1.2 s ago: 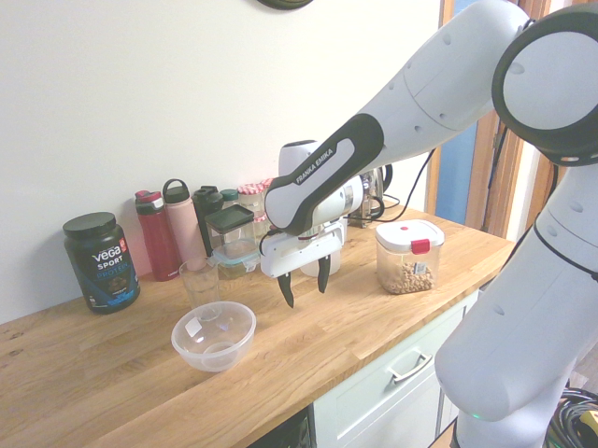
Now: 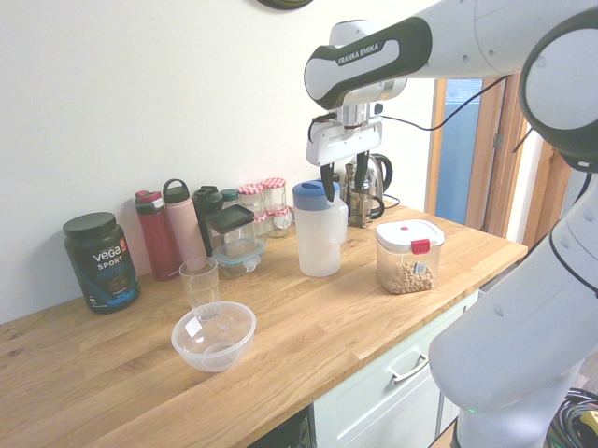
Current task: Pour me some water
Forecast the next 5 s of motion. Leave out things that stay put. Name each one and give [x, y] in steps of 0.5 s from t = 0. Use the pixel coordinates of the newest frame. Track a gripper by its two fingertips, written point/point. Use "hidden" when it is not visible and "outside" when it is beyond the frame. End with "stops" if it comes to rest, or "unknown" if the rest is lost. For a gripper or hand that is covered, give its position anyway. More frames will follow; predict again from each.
translucent pitcher with blue lid: [319, 230] [319, 230] [319, 230] [318, 230] [317, 230] [324, 225] [319, 217] [296, 215] [265, 218] [251, 225] [253, 231]
robot gripper: [331, 202]/[358, 190] [330, 207]/[354, 196] [330, 213]/[350, 203] [333, 215]/[344, 206] [331, 212]/[340, 206] [331, 196]/[340, 191] [328, 187]/[337, 181] [308, 183]/[314, 178] [277, 186]/[280, 181] [254, 193]/[257, 188] [247, 203]/[249, 198]

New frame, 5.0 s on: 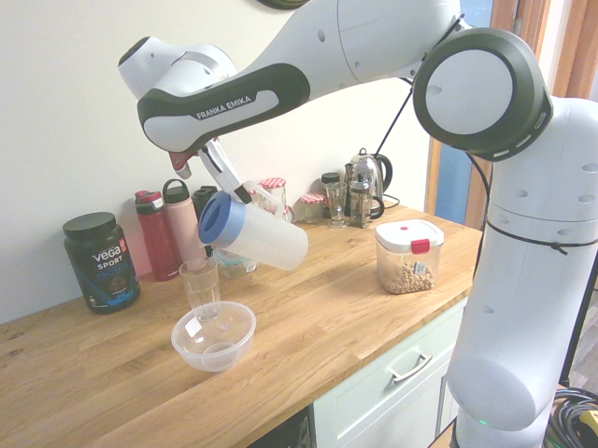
translucent pitcher with blue lid: [253, 231] [248, 237] [248, 242] [250, 237] [253, 228] [262, 220] [280, 215] [298, 209] [312, 212] [321, 223] [322, 231]
robot gripper: [247, 203]/[249, 198] [244, 211]/[248, 207] [246, 214]/[250, 210] [246, 206]/[250, 202] [251, 192]/[255, 188] [266, 185]/[270, 180] [290, 185]/[296, 180] [315, 186]/[322, 180] [331, 192]/[339, 186] [337, 203]/[345, 197] [336, 211]/[346, 203]

